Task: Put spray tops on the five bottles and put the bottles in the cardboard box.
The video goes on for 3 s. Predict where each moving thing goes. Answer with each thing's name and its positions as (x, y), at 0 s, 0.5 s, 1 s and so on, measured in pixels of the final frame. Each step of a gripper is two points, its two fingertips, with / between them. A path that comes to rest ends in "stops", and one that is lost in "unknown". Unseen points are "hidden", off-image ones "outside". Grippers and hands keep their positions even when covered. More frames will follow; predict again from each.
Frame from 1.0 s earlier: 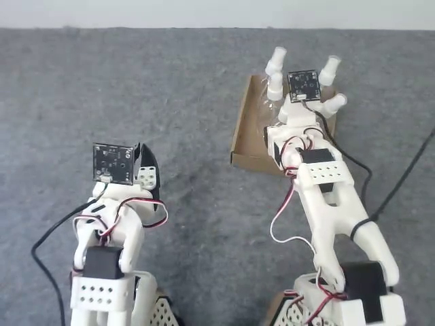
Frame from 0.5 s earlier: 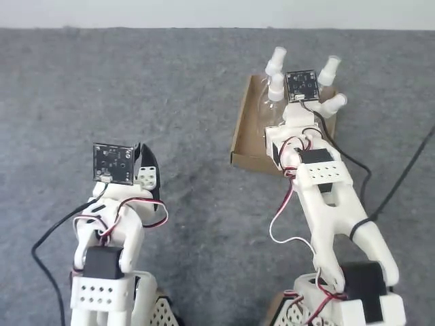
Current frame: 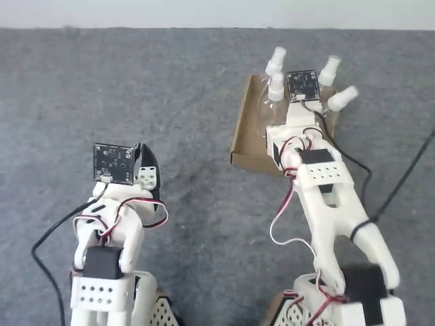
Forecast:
clear spray bottle: (329, 116) (324, 121) hidden (322, 124) stops
left gripper: (139, 143)/(144, 143) (139, 143)/(144, 143) (138, 146)/(142, 147) (145, 167)/(149, 166) (144, 186)/(147, 186) (143, 190)/(146, 190) (143, 190)/(146, 190)
right gripper: (278, 129)/(317, 125) (282, 121)/(323, 118) (283, 126)/(322, 123) (294, 179)/(310, 177) (307, 196)/(313, 195) (310, 199)/(314, 199) (310, 201)/(314, 200)

